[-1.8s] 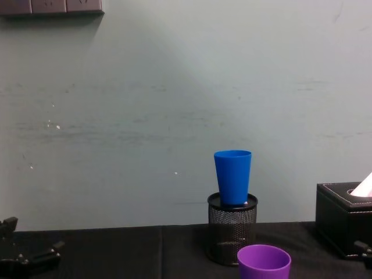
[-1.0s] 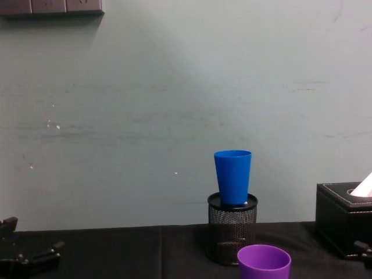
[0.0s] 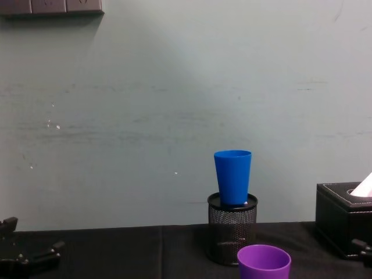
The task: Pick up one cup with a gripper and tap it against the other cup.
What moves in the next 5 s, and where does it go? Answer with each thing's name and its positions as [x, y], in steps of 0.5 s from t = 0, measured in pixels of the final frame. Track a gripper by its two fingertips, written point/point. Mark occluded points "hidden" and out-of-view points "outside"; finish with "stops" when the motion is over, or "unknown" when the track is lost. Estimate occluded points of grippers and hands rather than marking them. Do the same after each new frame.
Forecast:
purple plastic cup: [263, 278] [263, 278] [263, 278] [263, 278] [263, 278] [263, 278] [263, 272] [264, 244] [267, 211] [265, 202] [264, 201]
right gripper: [354, 244]/[371, 224] [332, 268]/[356, 241] [300, 278]/[325, 253] [268, 278]/[294, 255] [251, 278]/[277, 253] [240, 278]/[264, 254] [240, 272]/[262, 250] [242, 240]/[262, 223] [243, 202]/[263, 191] [241, 192]/[261, 182] [239, 191]/[260, 181]

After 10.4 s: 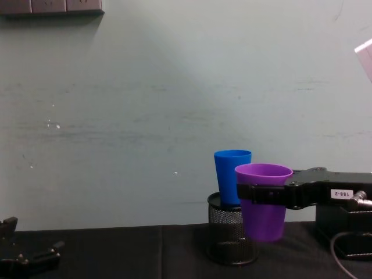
purple plastic cup: [264, 201] [264, 201] [255, 197] [248, 192] [241, 187] [238, 183] stops
right gripper: [239, 191]/[259, 180] [239, 191]/[259, 180] [231, 188]/[250, 177] [225, 182]/[242, 173] [220, 176]/[236, 168] [217, 172]/[232, 165] stops

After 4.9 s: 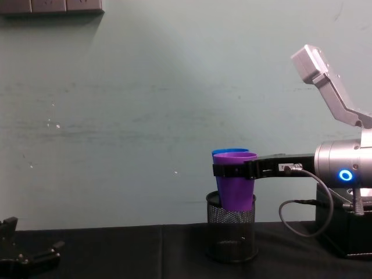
purple plastic cup: [235, 181] [235, 181] [235, 181] [235, 181] [235, 181] [235, 181] [235, 181] [235, 181] [241, 187] [251, 205] [262, 234]
right gripper: [214, 170]/[230, 163] [214, 170]/[230, 163] [214, 170]/[230, 163] [214, 170]/[230, 163] [214, 170]/[230, 163] [214, 170]/[230, 163] [214, 170]/[230, 163] [214, 170]/[230, 163] [220, 176]/[236, 169] [229, 194]/[246, 186] [238, 225]/[257, 212]

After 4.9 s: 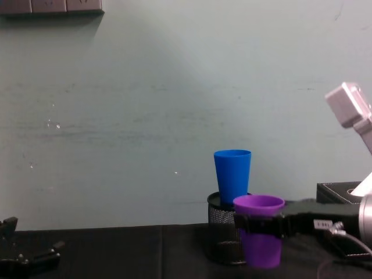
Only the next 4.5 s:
purple plastic cup: [260, 230] [271, 251] [273, 271] [270, 273] [273, 274] stops
right gripper: [236, 220]/[255, 208] [247, 242]/[269, 226] [249, 267]/[271, 248] [245, 268]/[266, 246] [247, 252]/[267, 231] [271, 216]/[309, 204] [313, 218]/[359, 205] [319, 222]/[365, 207] [325, 227]/[371, 210] [326, 228]/[371, 211]

